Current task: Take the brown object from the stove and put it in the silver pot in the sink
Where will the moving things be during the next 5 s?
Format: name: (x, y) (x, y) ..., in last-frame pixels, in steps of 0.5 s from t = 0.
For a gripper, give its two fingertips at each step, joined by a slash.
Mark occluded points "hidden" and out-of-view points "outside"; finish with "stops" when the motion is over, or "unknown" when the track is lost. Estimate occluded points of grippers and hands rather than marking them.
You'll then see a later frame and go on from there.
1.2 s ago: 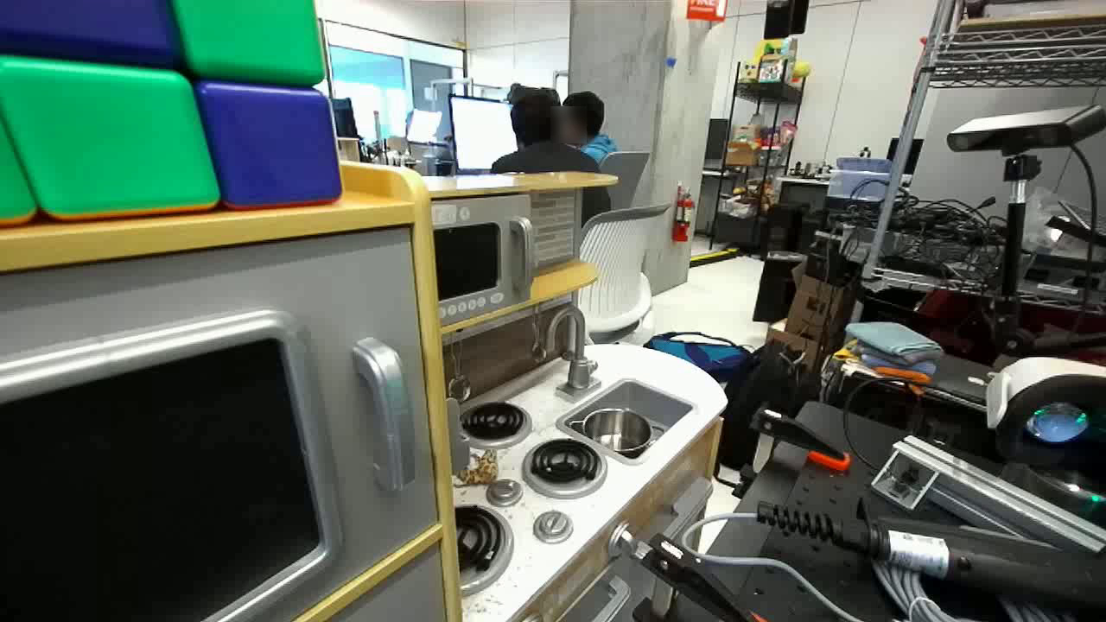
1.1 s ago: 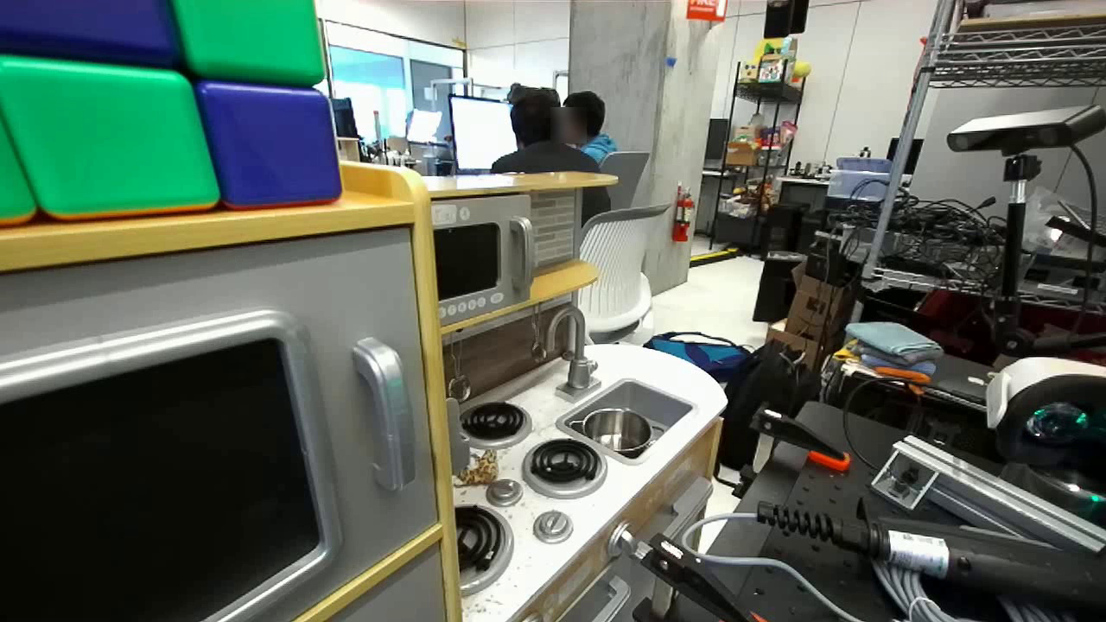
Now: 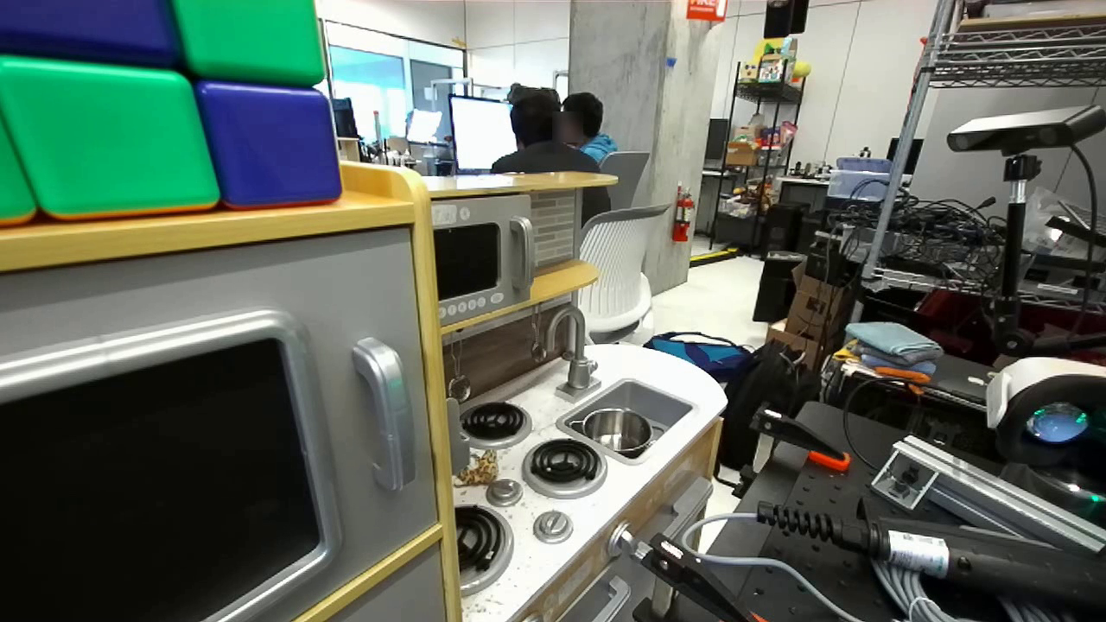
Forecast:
small brown toy: (479, 468) (479, 468) (479, 468) (479, 468) (479, 468) (479, 468) (479, 468) (479, 468) (479, 468) (485, 457) (499, 434)
gripper: (794, 33)/(778, 38) (785, 39)/(759, 37) (678, 155)/(630, 157) (626, 286)/(573, 299) (621, 300)/(568, 315) (609, 333)/(558, 352) (558, 380)/(510, 403) (538, 418)/(489, 443) (514, 434)/(464, 460) (512, 449)/(470, 473) (506, 461)/(492, 470)

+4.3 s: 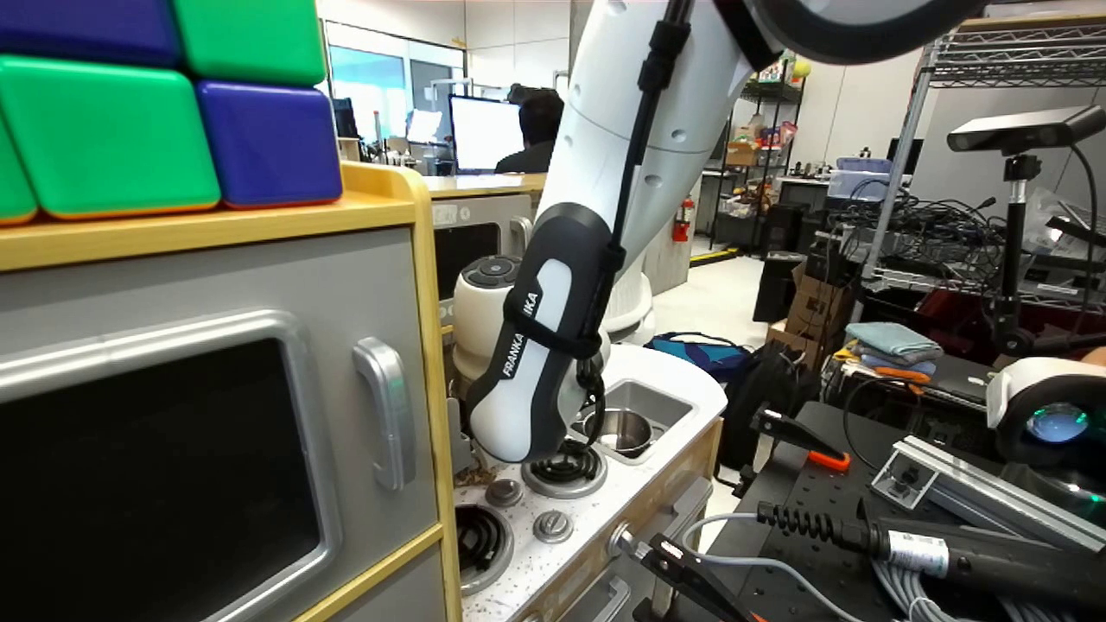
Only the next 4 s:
small brown toy: (479, 468) (492, 445) (506, 421) (525, 402) (565, 398) (605, 395) (612, 399) (618, 427) (624, 442)
gripper: (509, 440)/(460, 466) (512, 459)/(485, 476) (506, 453)/(505, 454) (552, 393)/(551, 393) (630, 382)/(629, 382) (635, 394)/(633, 394) (628, 383)/(627, 383) (629, 372)/(605, 378) (674, 315)/(626, 333)

